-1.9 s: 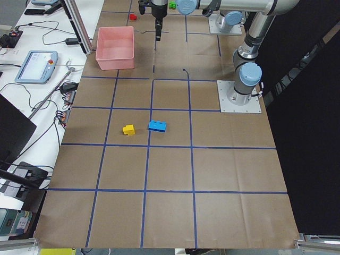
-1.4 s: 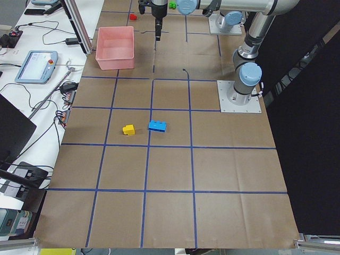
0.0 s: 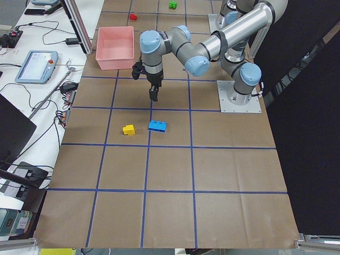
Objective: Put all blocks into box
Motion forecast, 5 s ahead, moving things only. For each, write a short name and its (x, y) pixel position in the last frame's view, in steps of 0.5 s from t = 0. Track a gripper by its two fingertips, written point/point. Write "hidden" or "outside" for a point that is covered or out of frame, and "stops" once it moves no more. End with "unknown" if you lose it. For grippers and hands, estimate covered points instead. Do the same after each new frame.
blue block: (157, 126) (157, 126) (157, 126) (157, 126) (155, 126) (152, 122) (138, 98) (125, 69) (118, 50) (117, 50) (117, 54)
right gripper: (155, 101)/(155, 96) (153, 115)/(153, 108) (151, 128)/(152, 120) (150, 132)/(151, 125) (149, 132)/(150, 126) (146, 127)/(147, 121) (133, 104)/(134, 99) (120, 75)/(121, 70) (113, 54)/(114, 51) (111, 56)/(112, 51) (109, 63)/(110, 57)

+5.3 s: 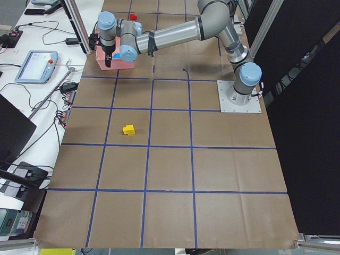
yellow block: (129, 130) (129, 130) (129, 130) (128, 129) (128, 126) (123, 105) (120, 82) (123, 73) (125, 63) (127, 57) (127, 57)
green block: hidden hidden hidden (125, 22) (121, 40) hidden hidden hidden hidden (117, 48) (117, 48)
right gripper: (108, 67)/(109, 61) (115, 93)/(116, 86) (122, 118)/(122, 111) (127, 136)/(127, 128) (127, 131)/(127, 124) (123, 108)/(123, 103) (120, 83)/(120, 78) (121, 70)/(121, 65) (122, 57)/(122, 53) (127, 49)/(127, 45) (137, 48)/(137, 43)
left gripper: outside outside outside (126, 24)/(126, 20) (120, 35)/(120, 30) (119, 31)/(119, 27) outside outside outside outside outside

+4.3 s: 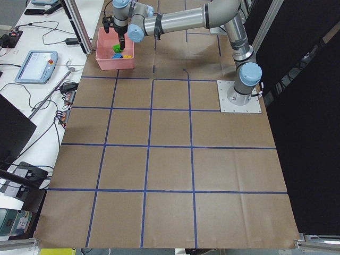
red block: hidden hidden hidden (130, 11) (125, 13) (120, 16) (119, 24) (120, 33) (124, 41) (128, 49) (130, 54)
right gripper: (123, 50)/(123, 45) (133, 49)/(133, 44) (142, 47)/(142, 43) (152, 46)/(152, 42) (154, 44)/(154, 40) stops
left gripper: outside outside outside (129, 12)/(129, 9) (124, 15)/(125, 11) (120, 17)/(120, 14) (119, 26)/(119, 22) (119, 35)/(120, 32) (121, 38)/(121, 34) (123, 39)/(122, 34) (122, 36)/(122, 31)

